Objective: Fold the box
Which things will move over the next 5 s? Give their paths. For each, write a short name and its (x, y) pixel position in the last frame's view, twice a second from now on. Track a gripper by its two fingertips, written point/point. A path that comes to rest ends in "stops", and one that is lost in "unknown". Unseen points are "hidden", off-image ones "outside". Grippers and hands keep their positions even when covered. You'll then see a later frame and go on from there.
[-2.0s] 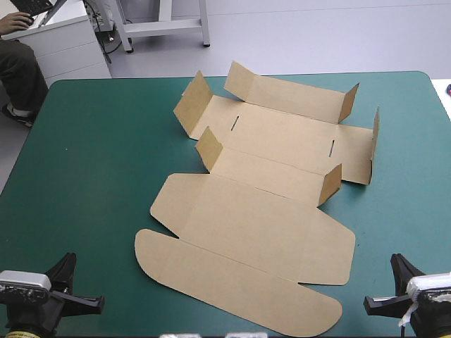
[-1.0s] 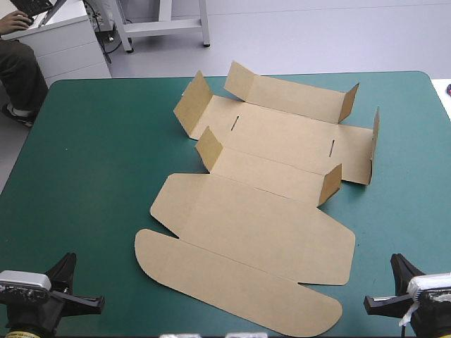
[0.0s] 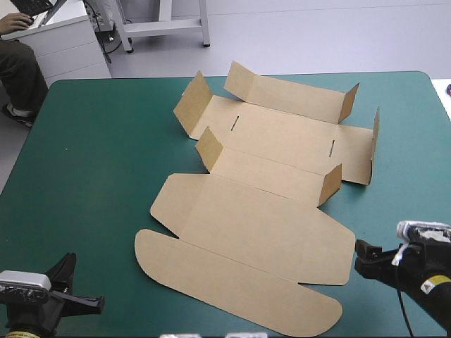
brown cardboard box: (261, 196) (261, 196) (261, 196) (262, 196) (264, 196) (255, 207) (239, 222) (229, 225) stops
left gripper: (68, 254)/(74, 254) (68, 254)/(74, 254) (68, 254)/(74, 254) (68, 254)/(74, 254) (68, 254)/(74, 254) (68, 253)/(74, 253) (68, 253)/(74, 253) (68, 253)/(74, 253) (68, 252)/(74, 252) (61, 251)/(79, 253) (47, 246)/(81, 248)
right gripper: (357, 241)/(395, 246) (355, 206)/(375, 196) (336, 194)/(362, 194) (321, 184)/(350, 191) (330, 180)/(339, 181) (313, 172)/(318, 170) (272, 161)/(275, 158) (238, 155)/(240, 150) (242, 149)/(247, 132) (265, 132)/(279, 117) (288, 139)/(309, 128)

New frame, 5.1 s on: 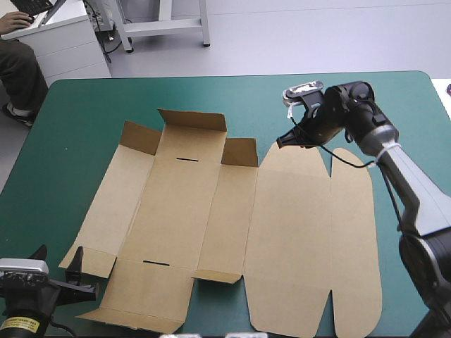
brown cardboard box: (230, 226) (230, 226) (230, 226) (230, 226) (230, 226) (235, 225) (244, 224) (250, 223) (256, 221) (246, 220) (232, 211)
left gripper: (44, 245)/(80, 246) (36, 207)/(72, 207) (67, 200)/(77, 190) (82, 207)/(88, 197) (91, 216)/(101, 209) (113, 220)/(118, 217) (129, 226)/(132, 223) (143, 234)/(147, 231) (137, 237)/(141, 232) (127, 228)/(132, 223) (121, 182)/(125, 180)
right gripper: (292, 144)/(314, 132) (309, 193)/(334, 178) (329, 217)/(362, 207) (341, 233)/(376, 225) (348, 240)/(384, 233) (351, 243)/(386, 237) (351, 243)/(386, 237) (351, 243)/(386, 237) (351, 246)/(386, 239) (351, 247)/(386, 240) (352, 253)/(386, 244)

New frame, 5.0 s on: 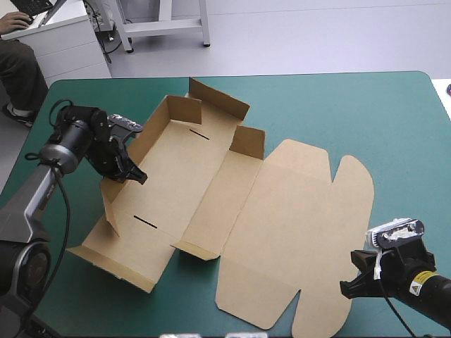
brown cardboard box: (232, 211) (235, 213) (238, 214) (249, 219) (252, 228) (254, 232) stops
left gripper: (121, 182)/(125, 180) (149, 166)/(152, 165) (176, 151)/(179, 150) (193, 148)/(196, 147) (212, 147)/(214, 140) (216, 155)/(218, 148) (216, 156)/(217, 149) (214, 155)/(216, 148) (214, 154)/(215, 147) stops
right gripper: (352, 253)/(386, 244) (349, 254)/(384, 245) (347, 255)/(381, 246) (347, 255)/(382, 246) (349, 254)/(384, 246) (372, 247)/(407, 245) (379, 243)/(414, 243) (370, 227)/(403, 225) (354, 155)/(388, 152) (357, 137)/(395, 142) (352, 159)/(383, 157)

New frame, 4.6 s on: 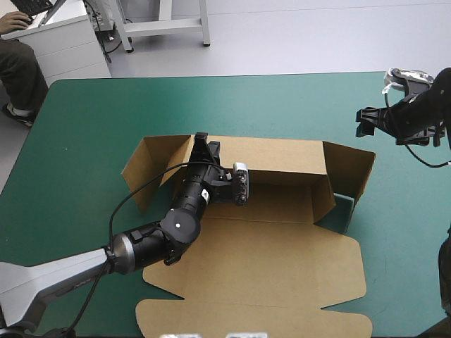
brown cardboard box: (252, 232) (250, 232) (248, 232) (247, 233) (247, 233) (246, 233) (246, 234) (244, 233) (244, 229) (244, 221) (245, 212)
left gripper: (212, 154)/(214, 146) (211, 153)/(213, 146) (210, 153)/(212, 146) (210, 153)/(211, 146) (210, 153)/(211, 146) (209, 153)/(210, 146) (207, 152)/(209, 145) (208, 152)/(209, 145) (206, 159)/(207, 145) (202, 166)/(202, 145) (198, 171)/(198, 145)
right gripper: (357, 136)/(396, 142) (351, 162)/(381, 160) (344, 188)/(365, 177) (321, 196)/(334, 186) (313, 201)/(330, 190) (298, 200)/(322, 189) (300, 194)/(324, 184) (303, 188)/(318, 182) (302, 176)/(309, 172) (301, 164)/(307, 160) (303, 155)/(309, 152)

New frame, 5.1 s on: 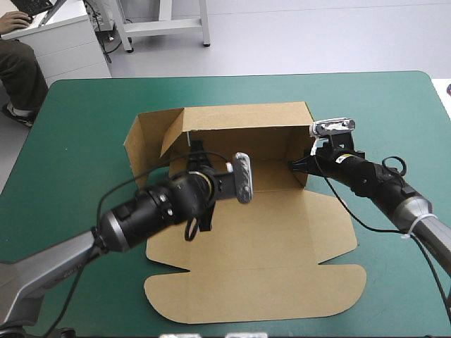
brown cardboard box: (245, 210) (245, 210) (245, 211) (245, 217) (249, 230) (255, 233) (256, 233) (249, 232) stops
left gripper: (197, 173)/(197, 144) (155, 160)/(156, 142) (113, 147)/(115, 140) (91, 147)/(94, 143) (87, 145)/(90, 141) (86, 140)/(88, 137) (85, 139)/(88, 135) stops
right gripper: (303, 153)/(309, 150) (303, 154)/(309, 151) (303, 155)/(309, 152) (301, 157)/(307, 154) (306, 164)/(312, 162) (307, 163)/(313, 161) (304, 165)/(310, 163) (294, 166)/(329, 163) (296, 150)/(334, 149) (301, 159)/(340, 162) (295, 177)/(333, 178)

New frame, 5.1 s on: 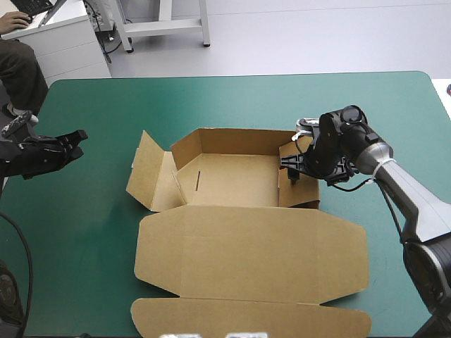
brown cardboard box: (249, 232) (246, 231) (247, 224) (237, 196) (227, 191) (218, 185) (238, 186) (244, 187) (248, 192) (245, 191) (247, 185)
left gripper: (84, 137)/(87, 133) (85, 138)/(88, 134) (88, 146)/(91, 142) (87, 152)/(90, 148) (90, 150)/(93, 146) (93, 148)/(96, 144) (141, 142)/(143, 138) (166, 129)/(166, 125) (181, 131)/(182, 125) (184, 136)/(185, 130) (187, 140)/(186, 121)
right gripper: (292, 183)/(329, 183) (299, 189)/(315, 185) (303, 173)/(310, 170) (314, 138)/(321, 135) (305, 134)/(311, 131) (296, 129)/(302, 126) (301, 124)/(308, 121) (303, 126)/(309, 123) (302, 130)/(309, 127) (297, 128)/(303, 125) (297, 126)/(304, 123)

